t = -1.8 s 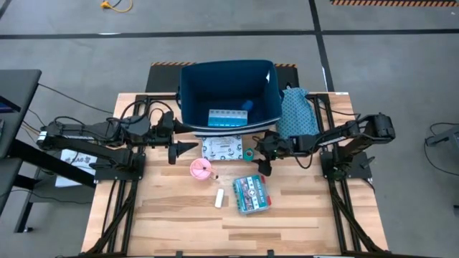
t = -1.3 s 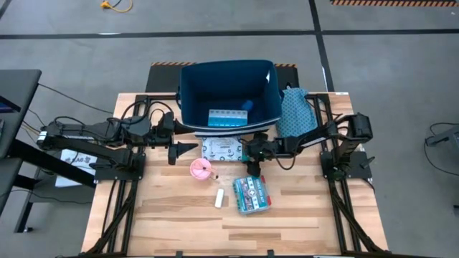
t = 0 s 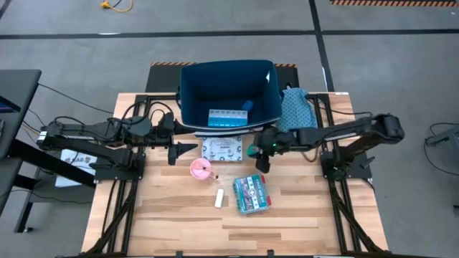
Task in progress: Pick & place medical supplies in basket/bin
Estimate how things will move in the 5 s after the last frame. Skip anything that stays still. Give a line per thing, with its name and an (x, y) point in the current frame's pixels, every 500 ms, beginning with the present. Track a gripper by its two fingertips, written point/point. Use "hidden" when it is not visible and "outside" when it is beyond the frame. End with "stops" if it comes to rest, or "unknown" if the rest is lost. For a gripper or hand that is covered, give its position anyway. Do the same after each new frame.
green tape roll: (252, 150) (246, 139) (242, 96) (222, 71) (208, 80) (204, 95) (204, 96) (204, 97) (206, 97) (204, 104) (203, 110)
robot's left gripper: (196, 131)/(198, 144) (196, 130)/(198, 143) (195, 130)/(198, 143) (195, 129)/(197, 143) (189, 121)/(192, 135) (190, 123)/(192, 137) (191, 125)/(192, 139) (189, 129)/(191, 142) (187, 125)/(191, 137) stops
robot's right gripper: (249, 156)/(251, 148) (241, 144)/(242, 135) (240, 105)/(243, 94) (212, 68)/(215, 60) (202, 88)/(205, 81) (201, 100)/(204, 94) (200, 103)/(203, 97) (202, 102)/(205, 95) (205, 101)/(208, 94) (203, 105)/(207, 95) (206, 93)/(210, 83)

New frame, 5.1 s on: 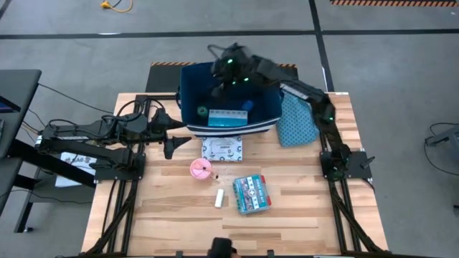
robot's left gripper: (187, 125)/(191, 137) (187, 125)/(191, 137) (187, 125)/(191, 137) (188, 129)/(191, 141) (190, 136)/(191, 149) (204, 150)/(204, 163) (210, 156)/(208, 169) (217, 166)/(216, 179) (216, 165)/(216, 179) (223, 171)/(224, 185) (229, 176)/(229, 190)
robot's right gripper: (208, 88)/(212, 77) (245, 86)/(249, 73) (265, 127)/(265, 113) (260, 159)/(265, 150) (258, 186)/(265, 178) (268, 184)/(275, 176) (274, 179)/(277, 175) (274, 181)/(277, 176) (282, 189)/(285, 182) (280, 189)/(281, 184) (278, 187)/(280, 182)

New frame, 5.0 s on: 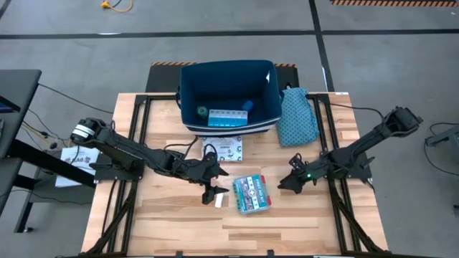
robot's left gripper: (229, 176)/(229, 190) (227, 176)/(227, 191) (225, 187)/(224, 193) (224, 192)/(224, 192) (230, 198)/(230, 198) stops
robot's right gripper: (278, 187)/(280, 182) (272, 188)/(275, 184) (271, 189)/(273, 186) (270, 188)/(273, 185) (271, 189)/(274, 187) (270, 190)/(274, 188) (270, 190)/(274, 188) (269, 188)/(273, 186) (266, 187)/(271, 184) (264, 190)/(267, 188) (263, 191)/(266, 189)

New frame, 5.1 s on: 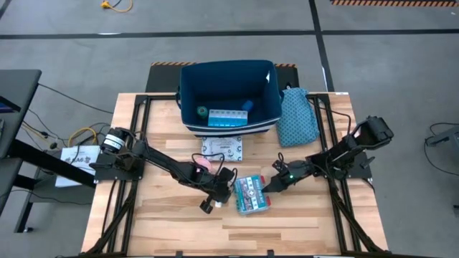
robot's left gripper: (229, 198)/(229, 198) (229, 198)/(229, 198) (229, 198)/(229, 198) (229, 198)/(229, 198) (229, 198)/(229, 198) (226, 204)/(226, 204) (232, 208)/(232, 208) stops
robot's right gripper: (263, 191)/(266, 189) (263, 190)/(265, 189) (263, 190)/(264, 189) (264, 189)/(264, 189) (264, 191)/(266, 190) (263, 189)/(266, 187) (263, 190)/(266, 188) (259, 196)/(261, 194) (258, 198)/(260, 196) (257, 200)/(260, 197) (254, 199)/(255, 196)

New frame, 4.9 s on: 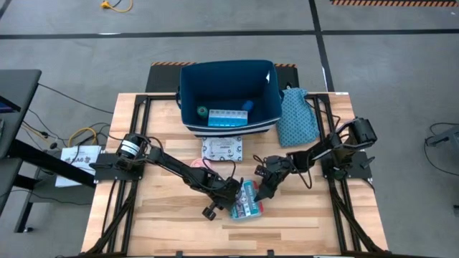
teal first aid kit with red latches: (245, 200) (243, 201) (243, 201) (244, 201) (246, 199) (249, 196) (252, 193) (252, 179) (252, 162) (250, 137) (243, 109)
robot's left gripper: (231, 205)/(231, 205) (230, 206)/(230, 206) (230, 206)/(230, 206) (230, 207)/(230, 207) (234, 205)/(234, 205) (238, 200)/(238, 200) (239, 195)/(239, 195) (236, 187)/(236, 187) (235, 174)/(235, 174) (236, 159)/(236, 159) (233, 142)/(233, 142)
robot's right gripper: (254, 199)/(255, 196) (254, 199)/(254, 197) (254, 199)/(255, 198) (255, 200)/(255, 199) (259, 197)/(259, 196) (262, 195)/(263, 194) (263, 191)/(263, 190) (262, 183)/(262, 181) (261, 160)/(261, 158) (261, 129)/(261, 128) (254, 104)/(254, 103)

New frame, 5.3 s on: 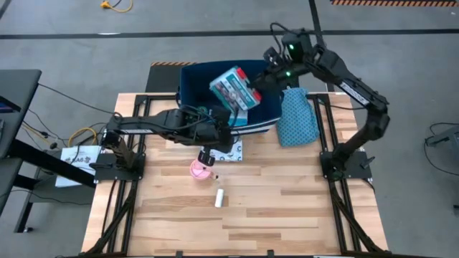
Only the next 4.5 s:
teal first aid kit with red latches: (235, 90) (225, 88) (220, 101) (222, 106) (224, 110) stops
robot's left gripper: (227, 137)/(227, 137) (220, 140)/(220, 140) (219, 141)/(219, 141) (219, 142)/(219, 142) (219, 142)/(219, 142) (202, 132)/(202, 132) (197, 142)/(197, 142) (197, 156)/(197, 156) (180, 160)/(180, 160) (179, 168)/(179, 168)
robot's right gripper: (247, 86)/(248, 84) (232, 82)/(233, 81) (225, 96)/(226, 95) (226, 100)/(227, 99) (226, 99)/(230, 92) (234, 85)/(237, 76) (258, 84)/(261, 71) (275, 117)/(279, 102) (256, 160)/(265, 147) (215, 183)/(225, 173)

